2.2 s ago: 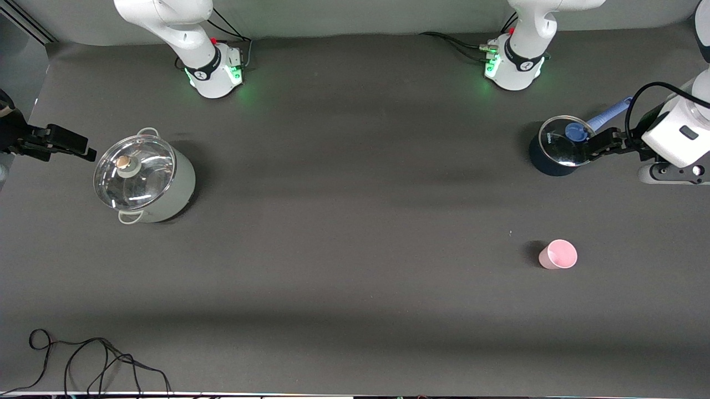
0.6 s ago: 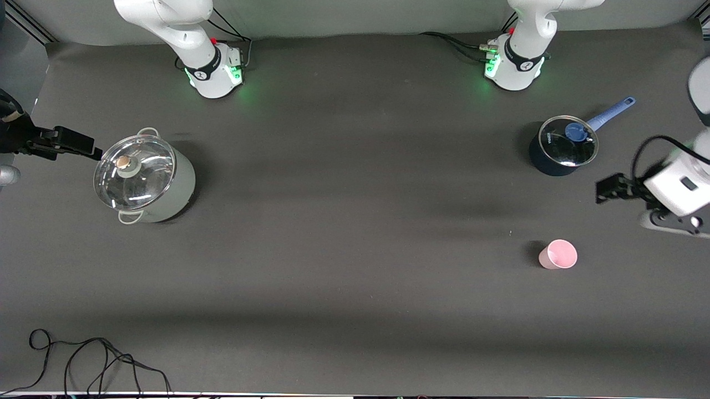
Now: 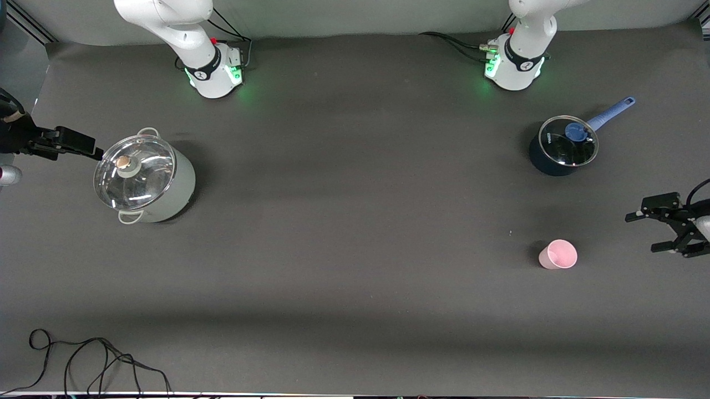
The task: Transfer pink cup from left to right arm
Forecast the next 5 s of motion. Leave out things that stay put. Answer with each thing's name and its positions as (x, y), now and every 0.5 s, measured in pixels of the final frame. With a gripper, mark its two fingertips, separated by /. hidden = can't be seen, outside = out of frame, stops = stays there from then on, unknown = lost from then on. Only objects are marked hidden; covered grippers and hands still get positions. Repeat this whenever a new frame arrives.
pink cup: (558, 255) (558, 255) (558, 255) (558, 255) (558, 255) (558, 255) (558, 257) (537, 266) (466, 240) (424, 210) (383, 179)
robot's left gripper: (626, 220)/(651, 248) (604, 232)/(618, 264) (580, 231)/(595, 260) (560, 237)/(577, 264) (550, 243)/(567, 271) (543, 248)/(559, 274) (543, 253)/(555, 272) (522, 262)/(536, 282) (449, 238)/(465, 258) (382, 187)/(397, 209) (341, 152)/(358, 175)
robot's right gripper: (59, 156)/(100, 156) (59, 156)/(100, 156) (59, 156)/(100, 156) (59, 156)/(100, 156) (59, 156)/(100, 156) (59, 156)/(100, 156) (60, 156)/(101, 156) (59, 156)/(100, 157) (61, 154)/(101, 159) (98, 139)/(128, 157) (149, 102)/(170, 129)

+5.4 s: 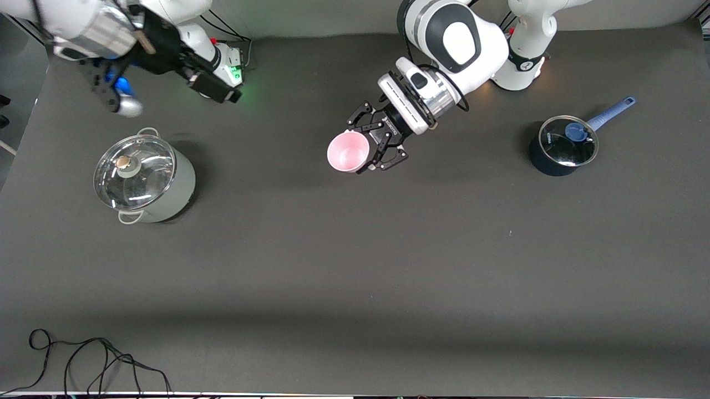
pink cup: (348, 152) (348, 152) (348, 152) (348, 152) (345, 151) (328, 160) (251, 175) (162, 187) (170, 211) (194, 227) (205, 231)
robot's left gripper: (339, 149)/(356, 172) (339, 149)/(356, 173) (339, 149)/(356, 172) (339, 149)/(356, 172) (337, 148)/(354, 171) (339, 144)/(364, 177) (370, 182)/(399, 211) (410, 220)/(441, 246) (421, 228)/(453, 256) (424, 236)/(454, 267) (433, 235)/(459, 271)
robot's right gripper: (211, 70)/(237, 97) (267, 86)/(294, 113) (312, 113)/(338, 141) (328, 133)/(346, 153) (337, 143)/(339, 145) (327, 151)/(328, 152) (239, 170)/(241, 171) (141, 185)/(143, 185) (158, 218)/(160, 218) (183, 229)/(184, 229) (195, 231)/(196, 231)

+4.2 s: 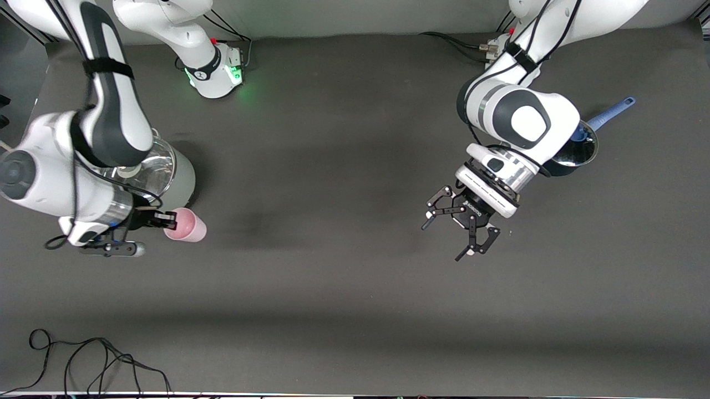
pink cup: (185, 225) (201, 229) (209, 232) stops
robot's left gripper: (424, 232)/(455, 261) (425, 237)/(454, 270) (452, 227)/(475, 263) (494, 212)/(520, 244) (522, 194)/(555, 219) (550, 178)/(589, 188) (574, 178)/(615, 177) (588, 172)/(631, 170) stops
robot's right gripper: (172, 226)/(174, 226) (189, 230)/(191, 230) (197, 233)/(200, 233) (180, 230)/(203, 231) (123, 199)/(157, 197) (58, 157)/(98, 155) stops

